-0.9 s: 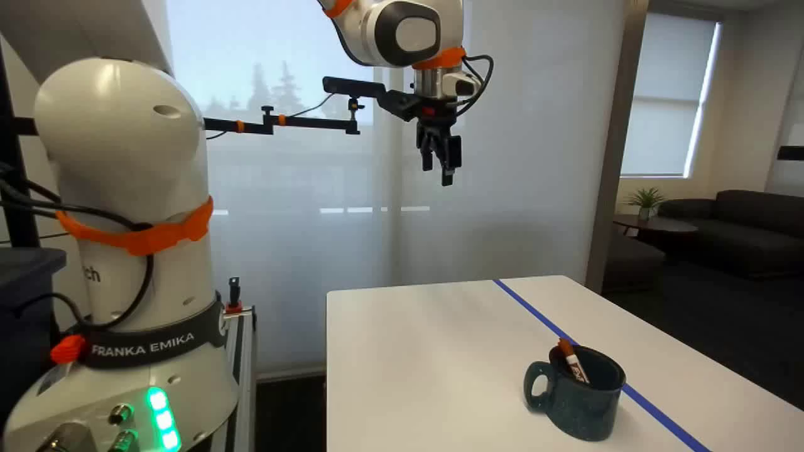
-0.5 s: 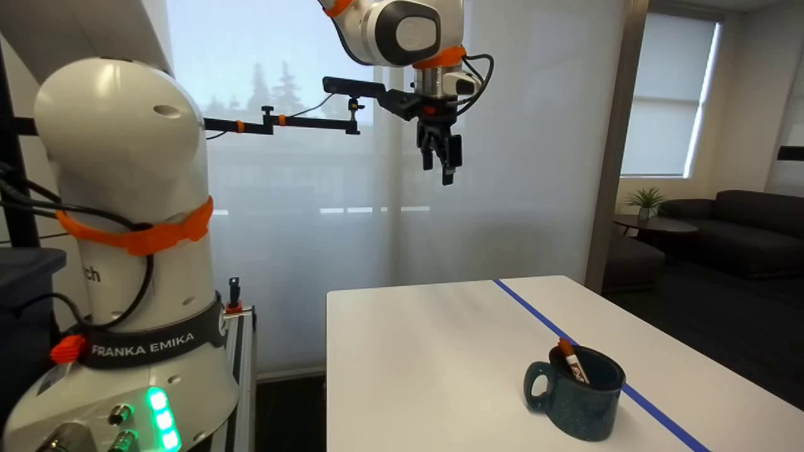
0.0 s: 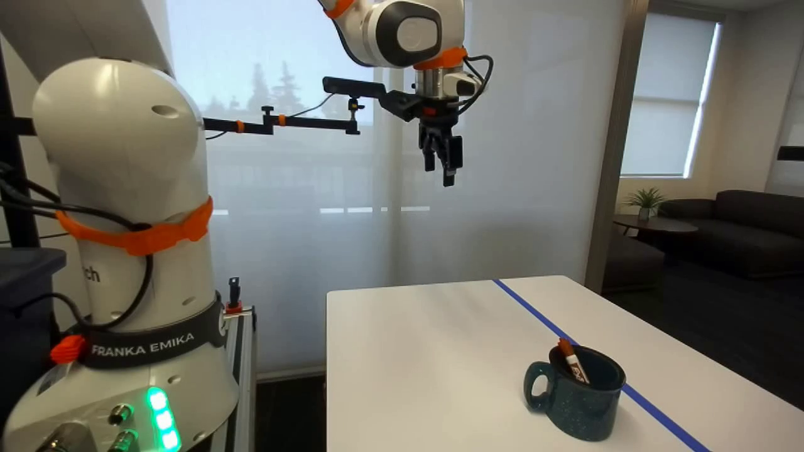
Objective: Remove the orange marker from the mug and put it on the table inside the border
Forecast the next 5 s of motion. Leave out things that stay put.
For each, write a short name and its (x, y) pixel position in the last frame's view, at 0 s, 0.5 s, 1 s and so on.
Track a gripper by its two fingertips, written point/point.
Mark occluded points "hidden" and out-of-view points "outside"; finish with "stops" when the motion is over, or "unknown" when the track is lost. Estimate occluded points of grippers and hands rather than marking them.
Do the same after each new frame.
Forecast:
gripper: (449, 185)/(431, 172) (479, 207)/(469, 192) (500, 240)/(504, 222) (521, 265)/(541, 246) (522, 293)/(549, 273) (536, 319)/(565, 299) (545, 333)/(572, 315) (554, 340)/(578, 326) (574, 350)/(581, 346) (565, 350)/(579, 342) (565, 348)/(577, 341)

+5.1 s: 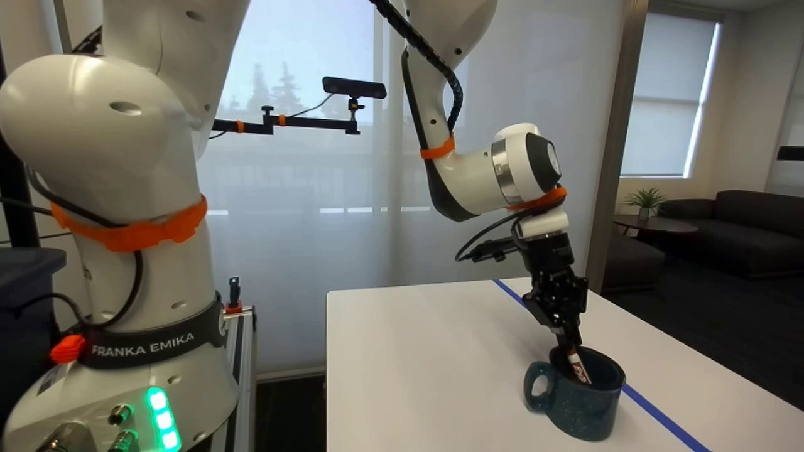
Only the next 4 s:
orange marker: (584, 378) (584, 373) (584, 339) (566, 294) (550, 290) (534, 315) (516, 342) (512, 349) (505, 357)
gripper: (568, 347)/(575, 343) (568, 344)/(575, 340) (569, 304)/(576, 301) (548, 265)/(553, 261) (532, 260)/(535, 256) (515, 290)/(517, 286) (499, 317)/(500, 312) (490, 329)/(493, 321) (474, 330)/(486, 311)

